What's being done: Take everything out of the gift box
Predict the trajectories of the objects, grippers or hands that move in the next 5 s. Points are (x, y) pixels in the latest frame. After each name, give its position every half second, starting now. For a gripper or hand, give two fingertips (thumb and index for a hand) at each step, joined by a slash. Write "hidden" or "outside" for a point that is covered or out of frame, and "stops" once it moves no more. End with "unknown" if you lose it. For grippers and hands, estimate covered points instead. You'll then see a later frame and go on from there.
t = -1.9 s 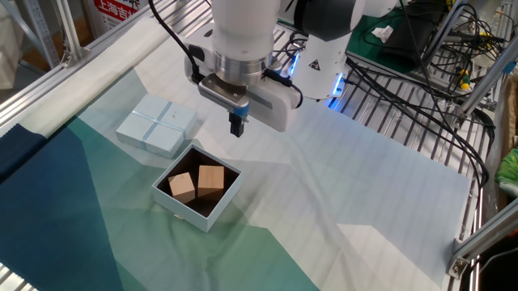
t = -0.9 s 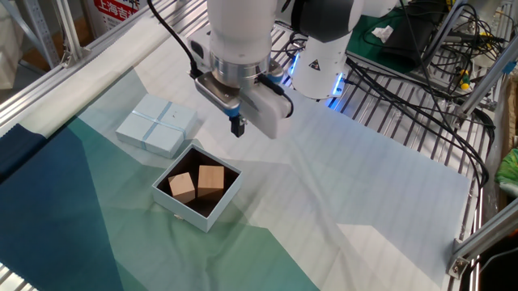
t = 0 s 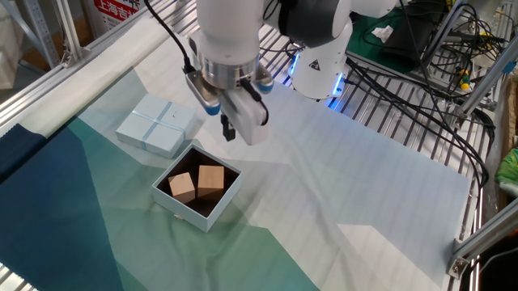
gripper: (228, 138)/(228, 138) (226, 144)/(226, 144) (226, 145)/(226, 145) (226, 145)/(226, 145) (225, 146)/(225, 146) (226, 147)/(226, 147) (226, 147)/(226, 147) (226, 147)/(226, 147) (223, 138)/(229, 156) (219, 133)/(230, 163) (219, 139)/(229, 168)

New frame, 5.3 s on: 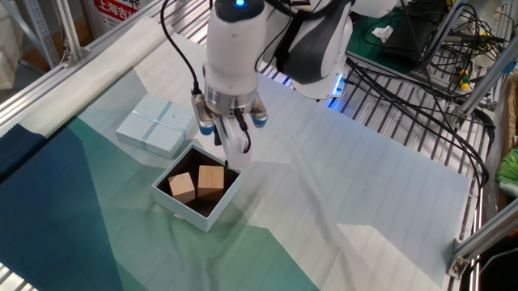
gripper: (218, 148)/(228, 177) (214, 155)/(224, 183) (211, 159)/(220, 188) (209, 162)/(216, 191) (208, 164)/(214, 192) (209, 166)/(213, 194) stops

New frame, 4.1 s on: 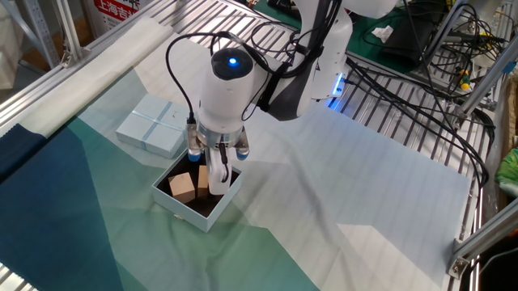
large wooden block: (210, 183) (210, 183) (210, 183) (211, 182) (212, 179) (214, 174) (218, 167) (229, 162) (242, 164) (252, 167) (260, 171)
human hand: outside outside outside outside outside outside outside (343, 240)/(335, 226) (276, 198)/(268, 189) (266, 191)/(261, 180) (270, 192)/(268, 178)
gripper: (207, 168)/(211, 196) (207, 168)/(211, 196) (207, 168)/(211, 196) (207, 172)/(210, 191) (208, 169)/(210, 189) (209, 163)/(212, 183) (214, 154)/(218, 175) (219, 150)/(224, 170) (237, 151)/(244, 171) (252, 156)/(259, 177) (255, 158)/(262, 179)

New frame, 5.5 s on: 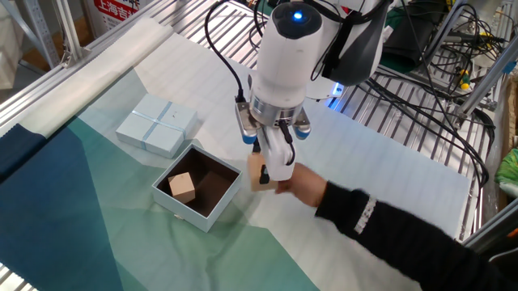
large wooden block: (263, 172) (297, 184) (317, 190) (320, 187) stops
human hand: (275, 192)/(272, 177) (306, 187)/(305, 198) (323, 185)/(326, 206) (323, 183)/(330, 202) (326, 182)/(331, 182) (324, 215)/(326, 204) (317, 238)/(316, 231) (313, 239)/(313, 233) stops
gripper: (256, 158)/(262, 179) (256, 158)/(262, 179) (254, 153)/(264, 184) (250, 153)/(260, 184) (243, 154)/(253, 185) (239, 154)/(249, 186) (220, 155)/(231, 186) (214, 156)/(225, 187) (201, 158)/(213, 188) (198, 158)/(210, 188) (193, 161)/(204, 191)

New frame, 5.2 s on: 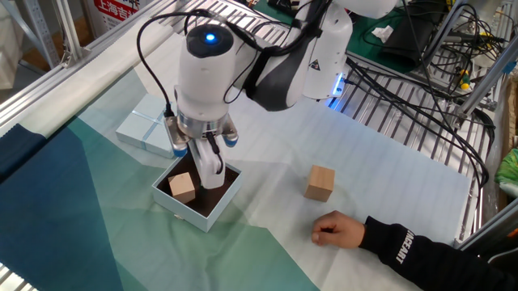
gripper: (191, 162)/(202, 192) (191, 165)/(202, 194) (188, 168)/(198, 198) (188, 169)/(197, 198) (187, 170)/(197, 198) (185, 172)/(196, 199) (184, 173)/(195, 201) stops

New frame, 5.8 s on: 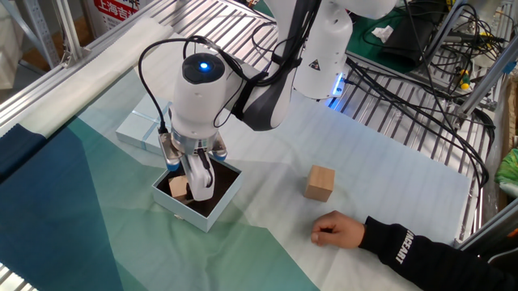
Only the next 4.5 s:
small wooden cube: (182, 190) (183, 189) (184, 183) (193, 175) (208, 171) (229, 164) (246, 156) (256, 152) (263, 151) (268, 151)
light blue gift box: (197, 187) (197, 187) (197, 187) (208, 186) (228, 182) (250, 176) (262, 169) (258, 172) (251, 177) (251, 177)
human hand: (312, 239)/(312, 233) (312, 239)/(312, 233) (283, 219)/(277, 204) (259, 194)/(252, 179) (268, 184)/(264, 174) (290, 179)/(286, 169) (301, 173)/(298, 164) (295, 174)/(292, 166) (299, 204)/(295, 194) (316, 245)/(312, 230)
gripper: (182, 175)/(192, 203) (185, 180)/(190, 195) (187, 170)/(193, 185) (193, 164)/(198, 179) (212, 160)/(217, 176) (235, 153)/(239, 169) (248, 146)/(253, 162) (259, 141)/(264, 157) (265, 139)/(269, 155) (273, 142)/(277, 158)

